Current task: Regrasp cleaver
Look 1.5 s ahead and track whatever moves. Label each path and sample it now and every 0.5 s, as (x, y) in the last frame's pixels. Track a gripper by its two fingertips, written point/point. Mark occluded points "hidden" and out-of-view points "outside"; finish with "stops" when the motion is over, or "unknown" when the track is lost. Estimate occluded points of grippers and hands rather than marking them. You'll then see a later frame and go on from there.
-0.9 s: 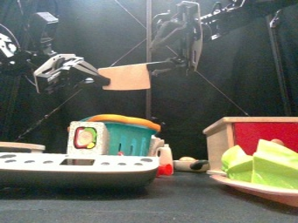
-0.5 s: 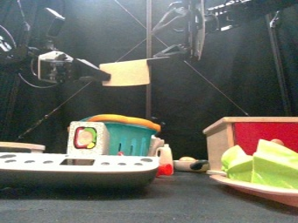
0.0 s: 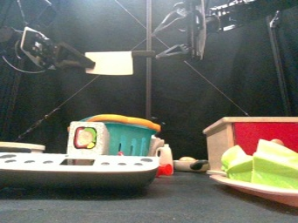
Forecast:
robot's left gripper: (88, 61)/(85, 58) (84, 56)/(80, 54) (83, 60)/(80, 57) (84, 60)/(81, 57)
robot's right gripper: (158, 32)/(162, 56) (156, 46)/(164, 67) (152, 31)/(157, 51) (145, 44)/(151, 60)

